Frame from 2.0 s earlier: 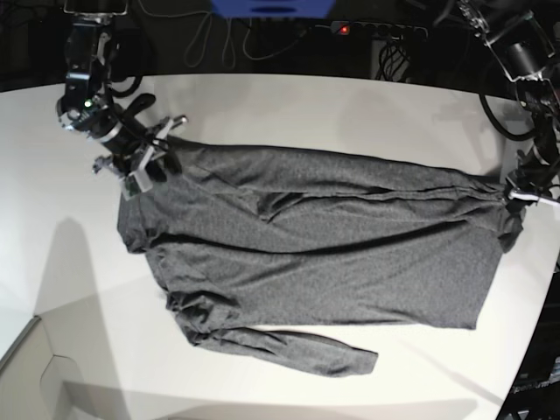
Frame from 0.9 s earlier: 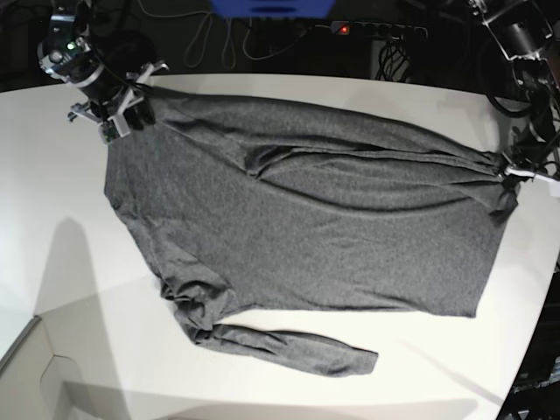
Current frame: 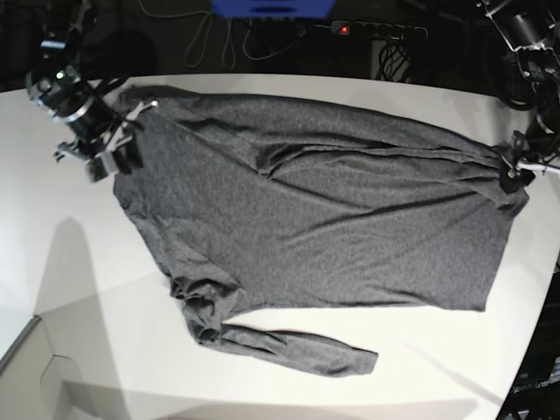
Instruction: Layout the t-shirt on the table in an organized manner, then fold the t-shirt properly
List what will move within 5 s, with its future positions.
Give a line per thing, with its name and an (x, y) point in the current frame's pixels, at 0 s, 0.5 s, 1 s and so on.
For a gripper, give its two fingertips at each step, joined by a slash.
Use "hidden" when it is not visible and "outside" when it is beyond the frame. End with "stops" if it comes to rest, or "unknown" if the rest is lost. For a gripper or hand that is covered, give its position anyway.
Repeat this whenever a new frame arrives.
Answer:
grey long-sleeved t-shirt: (307, 214) (307, 214) (307, 214) (307, 214) (307, 214) (307, 214) (307, 214) (310, 211) (301, 200) (297, 196) (297, 196)
robot's left gripper: (524, 175)/(506, 192) (546, 242)/(524, 260) (503, 305)/(474, 318) (487, 281)/(458, 291) (508, 251)/(481, 262) (522, 216)/(491, 223) (510, 185)/(482, 195) (508, 157)/(480, 166) (495, 141)/(464, 147) (489, 149)/(456, 153) (526, 202)/(492, 209)
robot's right gripper: (142, 163)/(133, 167) (142, 213)/(115, 222) (146, 226)/(120, 235) (163, 219)/(137, 229) (182, 181)/(157, 191) (171, 181)/(146, 190) (172, 176)/(147, 185) (149, 175)/(124, 182) (117, 170)/(93, 174) (117, 184)/(91, 189) (119, 193)/(93, 198)

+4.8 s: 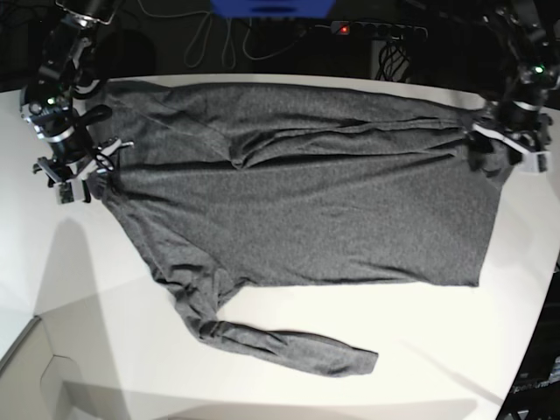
grey long-sleeved t-shirt: (297, 196) (297, 196) (297, 196) (297, 196) (297, 196) (297, 196) (297, 196) (296, 197) (296, 195) (295, 186) (294, 173)
robot's left gripper: (507, 163)/(473, 168) (519, 246)/(490, 257) (475, 274)/(446, 283) (474, 273)/(461, 278) (467, 275)/(466, 275) (467, 274)/(466, 275) (467, 272)/(466, 273) (467, 272)/(466, 272) (474, 272)/(473, 272) (483, 275)/(482, 276) (505, 246)/(504, 246)
robot's right gripper: (118, 192)/(91, 197) (123, 192)/(97, 198) (120, 186)/(94, 192) (123, 220)/(97, 226) (164, 265)/(140, 272) (180, 272)/(158, 277) (181, 271)/(159, 276) (158, 277)/(157, 277) (141, 274)/(140, 274) (134, 243)/(133, 243) (135, 202)/(134, 202)

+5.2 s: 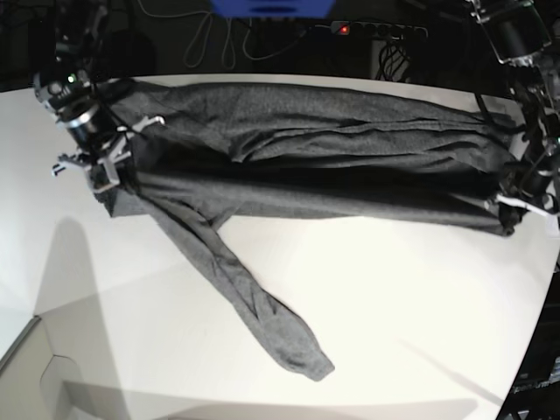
grey long-sleeved t-shirt: (293, 168) (289, 164) (287, 160) stops
robot's left gripper: (506, 226)/(504, 226) (508, 200)/(507, 200) (506, 190)/(505, 190) (499, 163)/(497, 164) (490, 162)/(488, 162) (491, 159)/(477, 162) stops
robot's right gripper: (135, 189)/(134, 190) (137, 167)/(136, 167) (124, 159)/(123, 160) (127, 143)/(126, 144) (137, 130)/(136, 130) (132, 146)/(117, 153) (178, 227)/(146, 242) (225, 257)/(199, 270) (235, 255)/(211, 267) (218, 262)/(203, 269) (212, 272)/(193, 280)

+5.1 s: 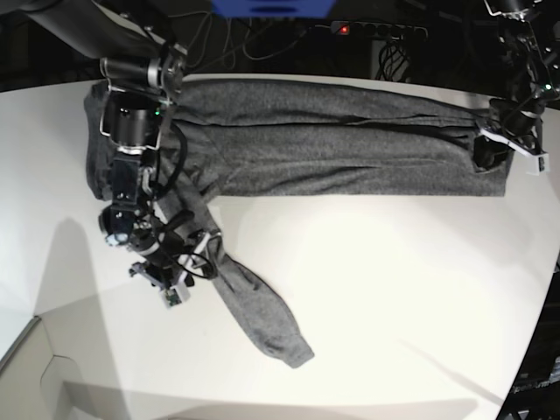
grey long-sleeved t-shirt: (286, 156) (286, 156) (286, 156) (287, 153) (290, 146) stops
robot's left gripper: (491, 158)/(477, 161) (491, 158)/(477, 161) (492, 159)/(477, 162) (491, 158)/(477, 161) (491, 159)/(477, 162) (491, 159)/(477, 162) (492, 158)/(477, 160) (530, 178)/(515, 182) (374, 229)/(344, 217) (276, 225)/(247, 211) (275, 231)/(246, 222)
robot's right gripper: (213, 272)/(193, 280) (217, 260)/(198, 267) (211, 262)/(204, 264) (211, 269)/(209, 270) (313, 190)/(312, 191) (354, 139)/(353, 141) (365, 108)/(358, 122) (313, 138)/(296, 158) (173, 180)/(151, 191) (120, 197)/(98, 204) (121, 197)/(99, 204)

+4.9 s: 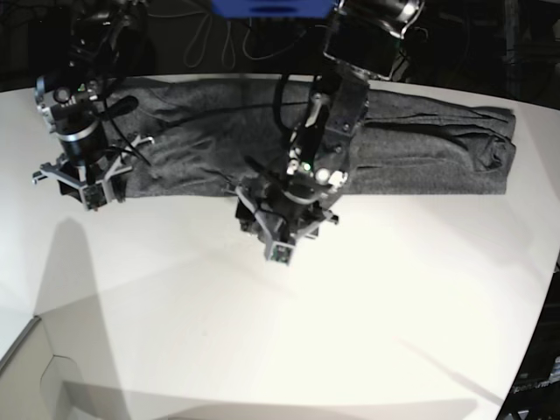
robot's left gripper: (274, 234)/(244, 225) (275, 225)/(249, 217) (267, 220)/(266, 220) (415, 223)/(414, 223) (502, 196)/(502, 196) (492, 174)/(492, 175) (527, 153)/(519, 165) (548, 144)/(536, 166) (525, 149)/(493, 164) (510, 146)/(475, 155) (502, 155)/(474, 162)
robot's right gripper: (120, 197)/(98, 204) (122, 202)/(100, 209) (123, 201)/(100, 208) (130, 191)/(108, 198) (152, 194)/(130, 202) (151, 194)/(129, 202) (150, 194)/(129, 202) (156, 184)/(130, 193) stops

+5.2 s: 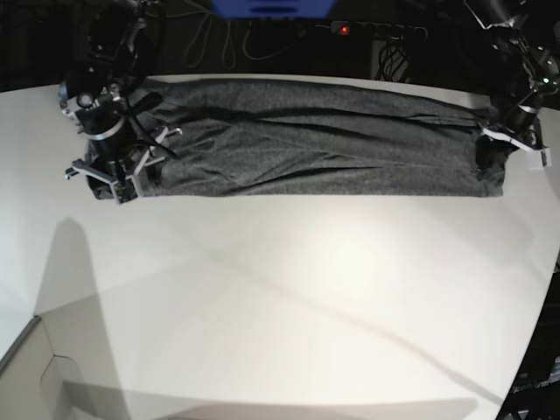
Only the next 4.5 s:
grey long-sleeved t-shirt: (295, 139) (306, 143) (318, 146) (309, 145) (291, 143) (282, 143) (279, 143) (276, 143) stops
robot's left gripper: (487, 158)/(477, 161) (491, 164)/(486, 165) (518, 200)/(512, 200) (493, 209)/(487, 208) (415, 190)/(409, 188) (362, 185)/(356, 182) (343, 178)/(336, 175) (320, 166)/(314, 163) (316, 171)/(310, 167) (315, 165)/(309, 161)
robot's right gripper: (157, 184)/(130, 194) (157, 176)/(131, 185) (169, 152)/(143, 162) (170, 142)/(144, 151) (169, 146)/(143, 154) (168, 153)/(143, 162) (166, 159)/(140, 167) stops

